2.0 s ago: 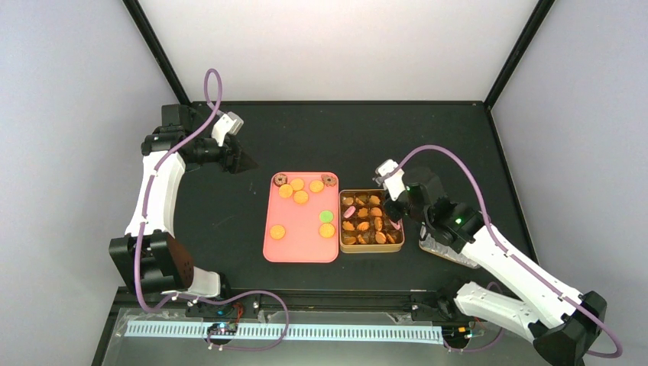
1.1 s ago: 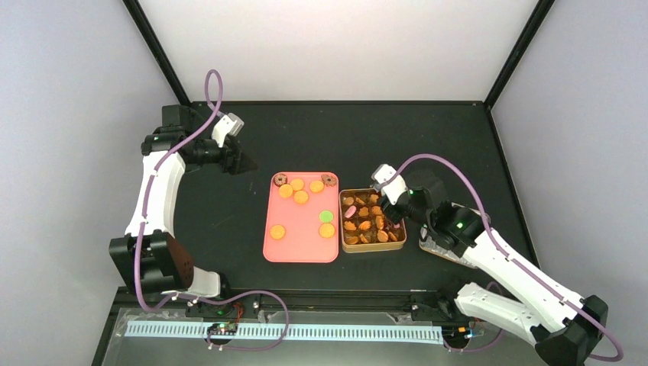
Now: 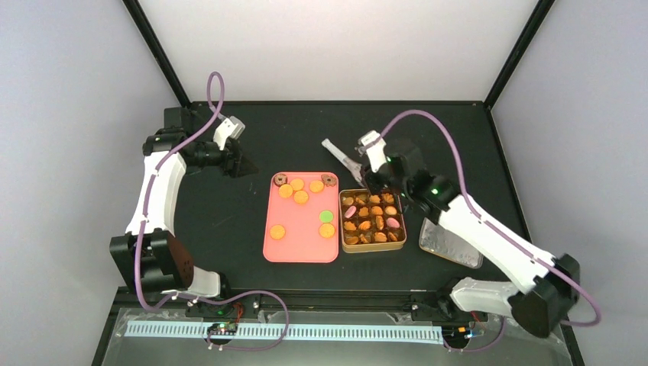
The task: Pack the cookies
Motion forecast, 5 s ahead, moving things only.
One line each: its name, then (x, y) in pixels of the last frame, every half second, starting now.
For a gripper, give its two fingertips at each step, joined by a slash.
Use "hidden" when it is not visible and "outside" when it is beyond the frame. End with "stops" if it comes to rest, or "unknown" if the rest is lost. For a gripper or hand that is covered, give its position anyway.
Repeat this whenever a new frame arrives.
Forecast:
metal tongs with white handles: (351, 167) (359, 155) stops
bear-print tin lid: (452, 234) (452, 234) (452, 234) (452, 234) (450, 233) (443, 211) (422, 162) (363, 177) (339, 195) (321, 208) (324, 206)
left gripper: (258, 172)/(255, 167) (260, 174)/(257, 169) (260, 177)/(257, 172) (261, 178)/(258, 173) (264, 180)/(261, 174) (275, 181)/(272, 175) (290, 181)/(289, 172) (299, 177)/(302, 150) (300, 188)/(302, 170) (300, 197)/(303, 185) (301, 198)/(305, 184)
right gripper: (369, 192)/(379, 186) (368, 173)/(377, 162) (384, 174)/(388, 157) (414, 202)/(425, 207) (419, 209)/(428, 210) (419, 192)/(427, 191) (413, 152)/(419, 146) (362, 165)/(365, 157) (339, 184)/(343, 176) (323, 199)/(328, 191) (332, 201)/(337, 192)

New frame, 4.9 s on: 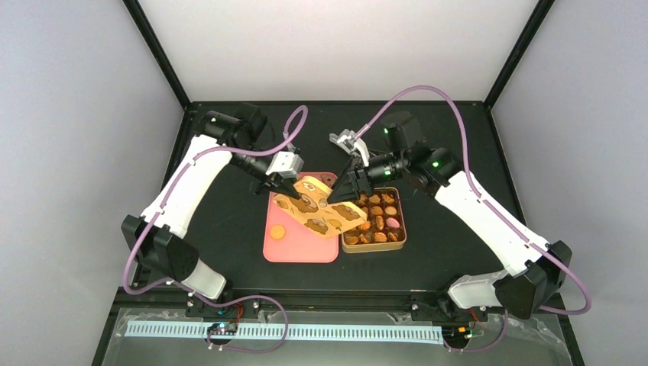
bear-print tin lid: (320, 207) (336, 204) (367, 206) (373, 209) (374, 214) stops
left gripper: (300, 198)/(303, 186) (306, 199)/(311, 177) (309, 206)/(310, 193) (325, 219)/(327, 209) (331, 221)/(334, 211) (333, 218)/(336, 208) (338, 214)/(341, 203) (343, 215)/(346, 205) (350, 217)/(354, 208) stops
right gripper: (327, 202)/(332, 193) (344, 197)/(349, 190) (380, 197)/(384, 192) (388, 201)/(392, 196) (393, 203)/(397, 198) (397, 214)/(403, 207) (388, 224)/(393, 214) (384, 225)/(389, 215) (385, 213)/(389, 204) (388, 201)/(393, 194) (386, 199)/(391, 194)

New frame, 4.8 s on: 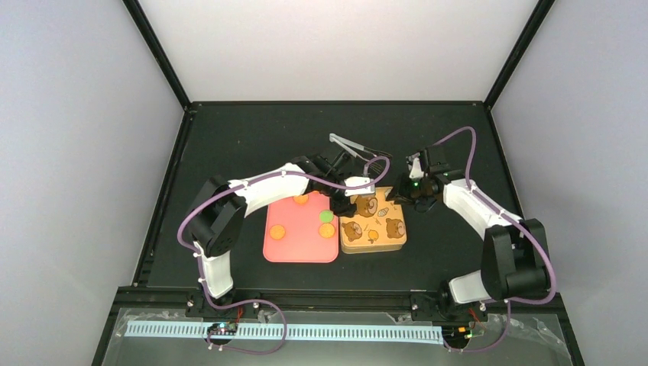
left gripper: (352, 217)/(356, 208) (351, 220)/(355, 212) (350, 223)/(354, 215) (338, 212)/(342, 203) (322, 198)/(326, 189) (295, 183)/(300, 175) (264, 178)/(270, 168) (253, 185)/(258, 173) (255, 195)/(260, 184) (256, 199)/(260, 189) (256, 199)/(260, 189)
right gripper: (386, 200)/(391, 194) (385, 198)/(391, 193) (385, 195)/(391, 191) (369, 193)/(375, 189) (355, 193)/(362, 192) (350, 184)/(359, 188) (373, 168)/(382, 169) (419, 183)/(426, 174) (430, 190)/(436, 180) (423, 188)/(428, 178) (421, 187)/(426, 176)

